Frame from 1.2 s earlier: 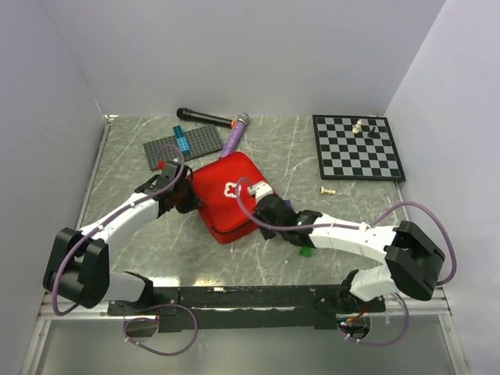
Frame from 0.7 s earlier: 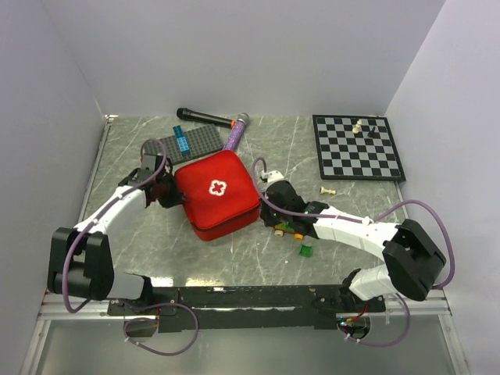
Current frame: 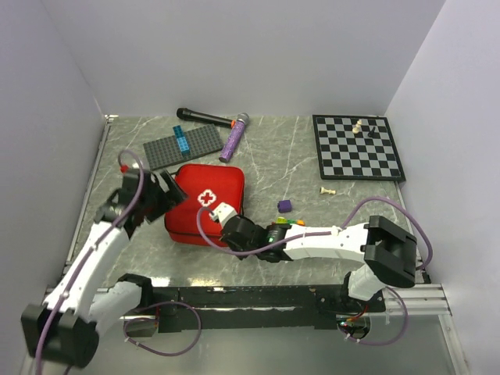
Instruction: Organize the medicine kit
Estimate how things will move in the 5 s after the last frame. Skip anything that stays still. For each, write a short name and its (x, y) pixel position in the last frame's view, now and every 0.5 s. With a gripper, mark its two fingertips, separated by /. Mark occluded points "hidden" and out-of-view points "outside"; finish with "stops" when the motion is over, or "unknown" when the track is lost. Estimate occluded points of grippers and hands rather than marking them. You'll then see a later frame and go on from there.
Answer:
red first-aid kit: (205, 204) (205, 204) (205, 204) (209, 203) (219, 200) (229, 198) (221, 198) (211, 199) stops
robot's left gripper: (166, 210)/(188, 196) (193, 231)/(211, 218) (184, 246)/(205, 232) (188, 243)/(208, 227) (197, 229)/(202, 225) (198, 211)/(199, 211) (187, 204)/(187, 203) (146, 191)/(166, 175) (183, 223)/(202, 208) (197, 229)/(214, 212) (191, 223)/(198, 216)
robot's right gripper: (234, 244)/(234, 244) (232, 246)/(232, 246) (232, 246)/(232, 246) (232, 246)/(232, 246) (235, 245)/(235, 245) (253, 229)/(253, 229) (271, 205)/(271, 205) (251, 229)/(251, 229) (246, 234)/(246, 234) (245, 236)/(245, 236) (240, 237)/(240, 237)

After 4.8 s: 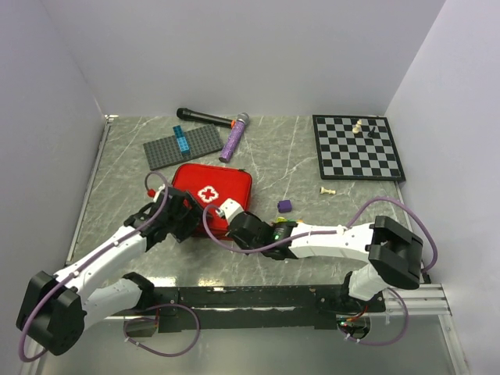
red first-aid kit: (209, 201) (217, 194) (219, 191) (223, 196) (224, 196) (225, 194) (222, 192) stops
purple glitter microphone: (234, 138) (235, 138) (238, 138) (250, 141) (259, 145) stops
robot's left gripper: (194, 230)/(210, 215) (194, 209)/(194, 208) (188, 197)/(189, 197) (166, 198)/(187, 186) (199, 224)/(217, 215) (204, 216)/(204, 216) (198, 211)/(198, 211) (196, 208)/(197, 208) (169, 204)/(194, 194) (140, 184)/(159, 166) (145, 194)/(163, 176)
robot's right gripper: (240, 239)/(240, 239) (253, 222)/(253, 222) (244, 223)/(244, 223) (242, 233)/(242, 233) (240, 234)/(240, 234) (254, 225)/(254, 225) (268, 212)/(268, 212) (267, 201)/(267, 201) (268, 197)/(290, 191) (286, 203)/(309, 200) (290, 206)/(316, 204)

